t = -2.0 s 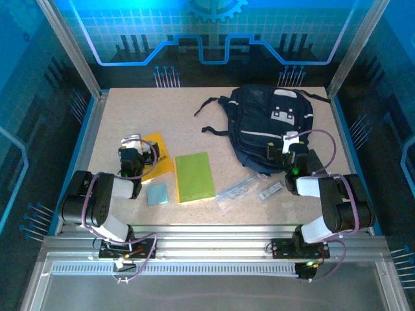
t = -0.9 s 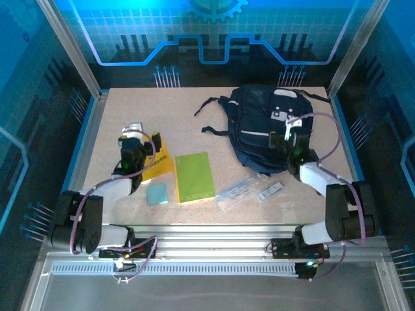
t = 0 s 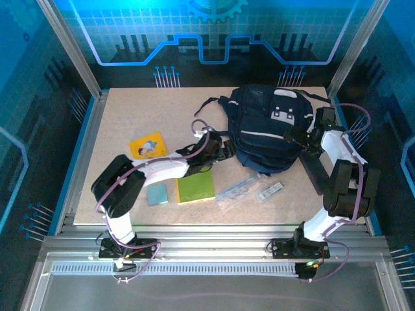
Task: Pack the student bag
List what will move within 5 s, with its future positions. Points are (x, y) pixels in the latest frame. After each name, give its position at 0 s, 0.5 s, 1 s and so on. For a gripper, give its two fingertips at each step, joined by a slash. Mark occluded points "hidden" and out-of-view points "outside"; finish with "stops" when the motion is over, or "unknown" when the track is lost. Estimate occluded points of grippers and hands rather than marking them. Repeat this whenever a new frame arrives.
navy blue backpack: (269, 128) (270, 126) (270, 122) (241, 121) (227, 124) (229, 123) (232, 119) (232, 119) (228, 121) stops
robot's left gripper: (211, 153)/(230, 147) (239, 150)/(255, 142) (241, 134)/(242, 134) (199, 122)/(201, 120) (174, 121)/(187, 110) (190, 148)/(201, 136) (189, 118)/(200, 107) (193, 107)/(208, 102) (216, 131)/(229, 129) (230, 137)/(235, 137) (219, 108)/(220, 108)
robot's right gripper: (288, 138)/(306, 149) (291, 139)/(308, 152) (295, 138)/(312, 151) (287, 137)/(301, 149) (264, 126)/(276, 136) (257, 129)/(260, 133) (260, 118)/(260, 119) (251, 124)/(251, 124) (250, 126)/(250, 126) (250, 130)/(251, 131) (248, 142)/(248, 142)

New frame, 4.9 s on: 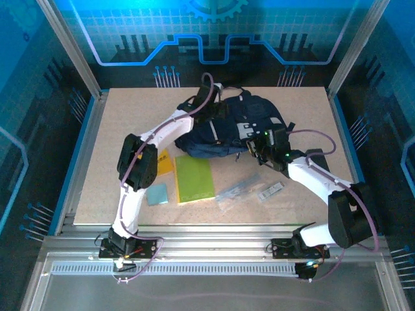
navy blue backpack: (230, 126) (223, 117) (222, 115) (222, 115) (222, 114) (223, 112) (224, 112) (225, 112) (227, 111) (228, 111) (231, 111)
robot's left gripper: (221, 109)/(224, 109) (210, 129)/(218, 129) (223, 143)/(229, 144) (224, 128)/(233, 130) (231, 128)/(232, 128) (225, 129)/(226, 129) (219, 127)/(221, 127) (224, 135)/(230, 135) (223, 132)/(231, 131) (229, 128)/(236, 129) (233, 126)/(234, 126)
robot's right gripper: (249, 144)/(249, 144) (241, 131)/(241, 132) (239, 123)/(239, 124) (240, 121)/(240, 121) (242, 119)/(242, 120) (241, 118)/(241, 119) (245, 118)/(246, 118) (246, 117)/(246, 118) (246, 117)/(246, 117) stops

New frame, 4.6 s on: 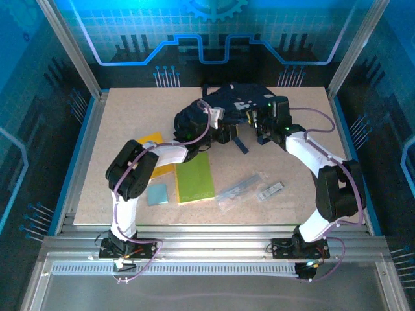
navy blue backpack: (228, 111) (232, 111) (235, 111) (239, 111) (243, 113) (244, 115) (245, 117) (244, 118) (241, 119) (239, 123) (240, 123)
robot's left gripper: (229, 127)/(236, 128) (233, 126)/(233, 126) (227, 132)/(227, 132) (210, 134)/(210, 134) (218, 138)/(219, 138) (248, 138)/(248, 138) (248, 150)/(248, 150) (220, 142)/(220, 142) (209, 140)/(209, 141) (224, 149)/(224, 149) (237, 146)/(238, 146)
robot's right gripper: (248, 115)/(248, 115) (248, 116)/(248, 116) (253, 118)/(253, 118) (265, 118)/(265, 118) (266, 105)/(270, 115) (267, 122)/(279, 140) (251, 137)/(255, 146) (257, 138)/(258, 138) (261, 135)/(261, 136) (269, 129)/(279, 136) (264, 141)/(279, 156)

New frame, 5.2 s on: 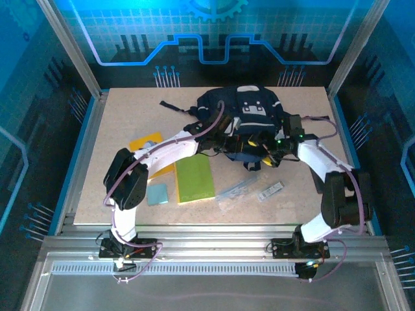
navy blue backpack: (242, 122) (239, 121) (236, 121) (235, 120) stops
robot's left gripper: (240, 148)/(240, 148) (218, 148)/(218, 148) (196, 134)/(196, 134) (190, 121)/(192, 121) (158, 137)/(180, 133) (162, 180)/(179, 172) (174, 180)/(186, 174) stops
robot's right gripper: (251, 143)/(262, 158) (252, 150)/(253, 150) (250, 149)/(251, 149) (245, 145)/(246, 146) (230, 153)/(246, 158) (204, 184)/(218, 182) (203, 185)/(215, 183) (199, 185)/(209, 185) (195, 180)/(205, 181) (187, 173)/(197, 174) (190, 176)/(194, 176)

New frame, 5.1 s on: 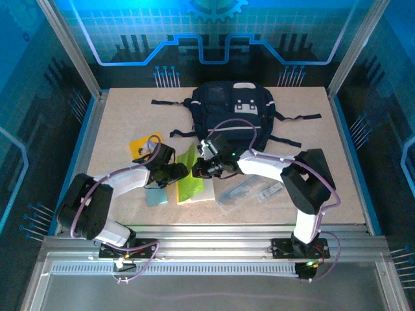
green notebook: (193, 175) (190, 163) (189, 158) (189, 155) (182, 146) (181, 124) (187, 126) (216, 115) (292, 117) (295, 126) (297, 130)
robot's left gripper: (171, 180)/(184, 174) (161, 168)/(175, 156) (176, 162)/(183, 150) (189, 156)/(189, 156) (173, 140)/(174, 139) (173, 121)/(173, 120) (180, 124)/(180, 123) (186, 124)/(195, 113) (222, 114)/(236, 114) (231, 134)/(242, 144) (237, 140)/(237, 140)
robot's right gripper: (192, 175)/(192, 175) (189, 162)/(189, 162) (203, 160)/(203, 160) (208, 164)/(208, 164) (205, 154)/(221, 161) (193, 146)/(205, 160) (192, 131)/(196, 145) (223, 123)/(223, 124) (295, 126)/(295, 127) (302, 138)/(302, 139) (302, 138)/(302, 139)

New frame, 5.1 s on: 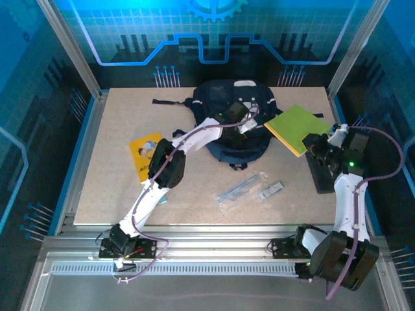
navy blue backpack: (235, 121) (231, 123) (226, 125) (225, 126) (224, 126) (222, 124) stops
green notebook: (298, 130) (289, 134) (261, 137) (235, 125) (230, 124) hidden hidden hidden hidden hidden hidden
robot's left gripper: (237, 139)/(238, 139) (233, 117)/(233, 117) (236, 109)/(236, 109) (239, 109)/(239, 109) (235, 108)/(235, 108) (231, 111)/(233, 111) (193, 120)/(207, 113) (139, 150)/(153, 137) (138, 162)/(147, 154) stops
robot's right gripper: (302, 138)/(303, 139) (315, 145)/(315, 146) (270, 146)/(270, 147) (234, 128)/(235, 129) (231, 128)/(241, 139) (272, 124)/(291, 135) (221, 132)/(240, 133) (164, 160)/(178, 157) (158, 159)/(171, 156) (159, 162)/(168, 161) (152, 156)/(158, 156)

